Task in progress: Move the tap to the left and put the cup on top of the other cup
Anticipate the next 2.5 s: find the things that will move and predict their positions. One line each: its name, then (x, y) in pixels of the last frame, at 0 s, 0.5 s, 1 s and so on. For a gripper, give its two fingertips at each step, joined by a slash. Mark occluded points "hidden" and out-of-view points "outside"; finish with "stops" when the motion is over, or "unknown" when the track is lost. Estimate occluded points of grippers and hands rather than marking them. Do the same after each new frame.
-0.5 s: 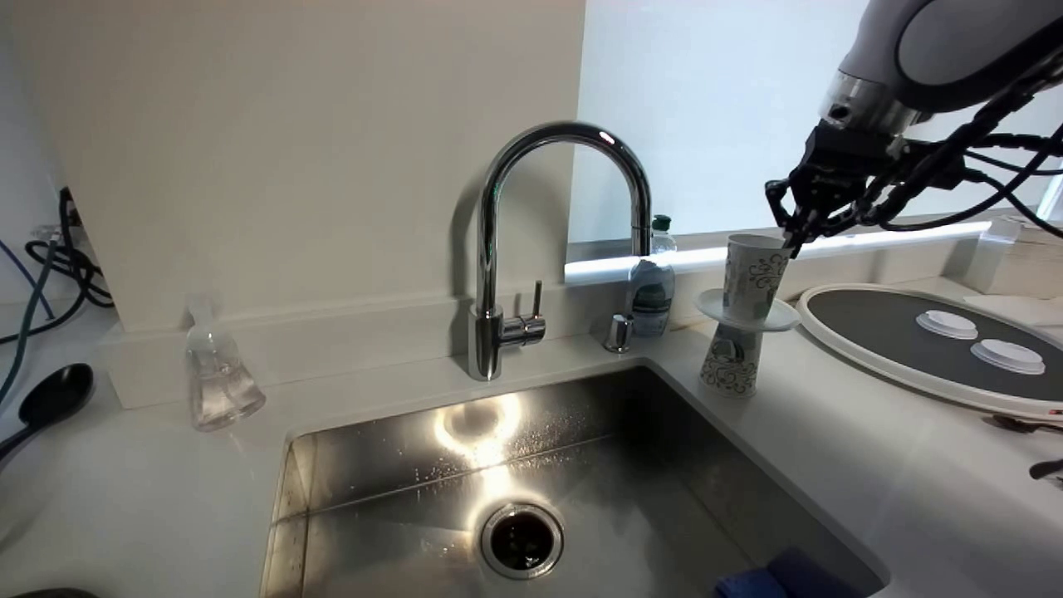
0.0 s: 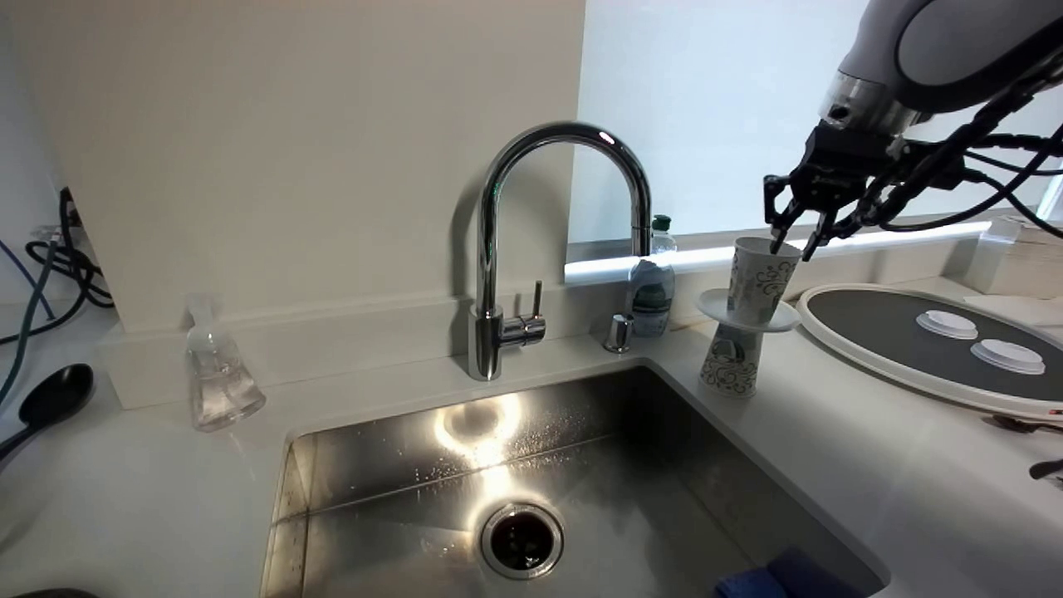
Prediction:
gripper: (804, 257)/(777, 251) (826, 254)/(762, 241) (828, 250)/(761, 237) (831, 232)/(765, 217) (835, 202)/(770, 190) (849, 189)/(788, 183)

